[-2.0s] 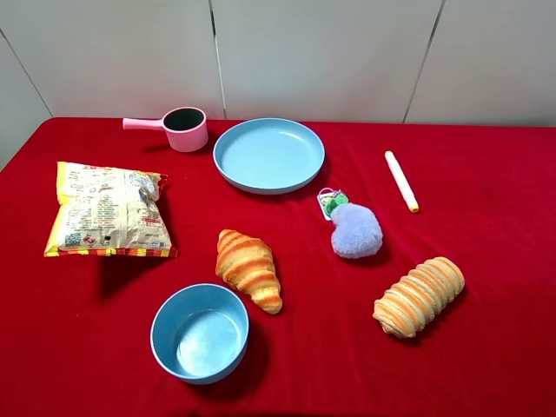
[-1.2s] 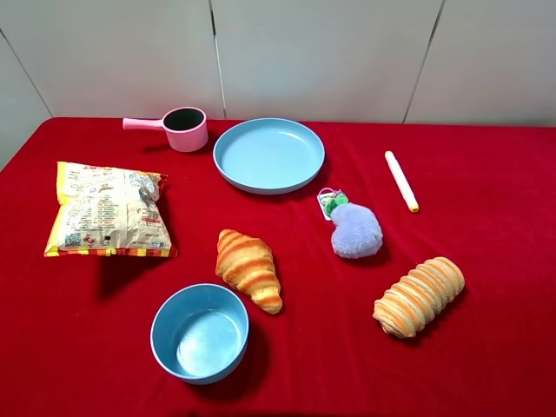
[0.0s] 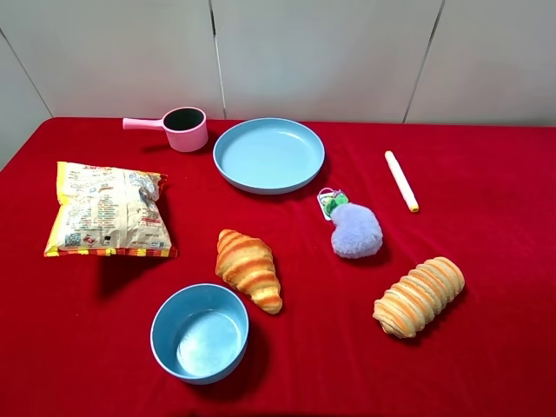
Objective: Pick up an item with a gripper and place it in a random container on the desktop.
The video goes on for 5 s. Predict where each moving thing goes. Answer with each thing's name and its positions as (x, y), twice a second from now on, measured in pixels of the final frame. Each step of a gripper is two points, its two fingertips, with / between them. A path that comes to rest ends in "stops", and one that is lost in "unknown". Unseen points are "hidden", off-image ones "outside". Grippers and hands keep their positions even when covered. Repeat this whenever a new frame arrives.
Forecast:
black robot gripper: outside outside (523, 135)/(554, 134) (475, 115)/(549, 112) (438, 122)/(509, 116) (402, 139)/(461, 131) (391, 155)/(447, 146) (380, 172)/(433, 162) (369, 189)/(419, 177) (371, 191)/(415, 181) (381, 189)/(407, 182)

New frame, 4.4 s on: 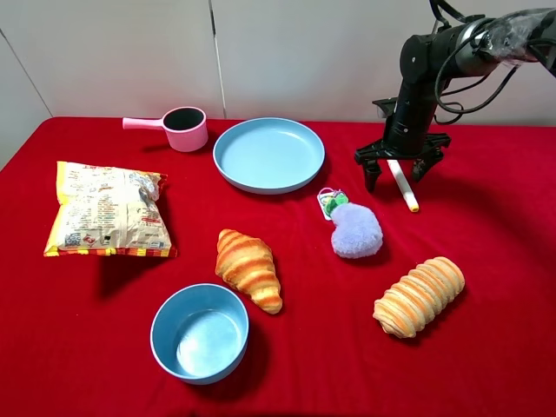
white marker with yellow end: (401, 181) (398, 182) (395, 182) (397, 170) (398, 149) (380, 137) (341, 119) (299, 104) (275, 103) (264, 129) (266, 146)
black robot gripper: (370, 191)/(416, 181) (380, 189)/(408, 182) (389, 186)/(401, 182) (392, 175)/(403, 172) (393, 154)/(405, 151) (375, 142)/(387, 138) (335, 124)/(347, 121) (292, 107)/(305, 105) (269, 105)/(281, 105) (258, 130)/(269, 131) (260, 146)/(271, 147)

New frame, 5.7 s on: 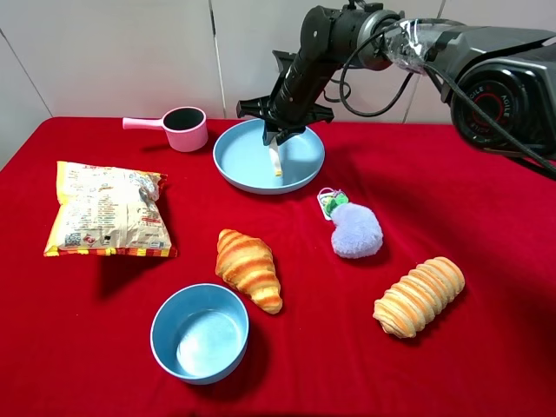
white marker with yellow end: (273, 147) (276, 158) stops
black robot gripper: (266, 145)/(278, 145) (249, 143)/(299, 142) (255, 140)/(306, 136) (262, 133)/(315, 127) (273, 117)/(330, 110) (284, 102)/(345, 93) (316, 113)/(384, 102) (374, 165)/(450, 145) (450, 228)/(519, 204) (502, 265)/(554, 243) outside

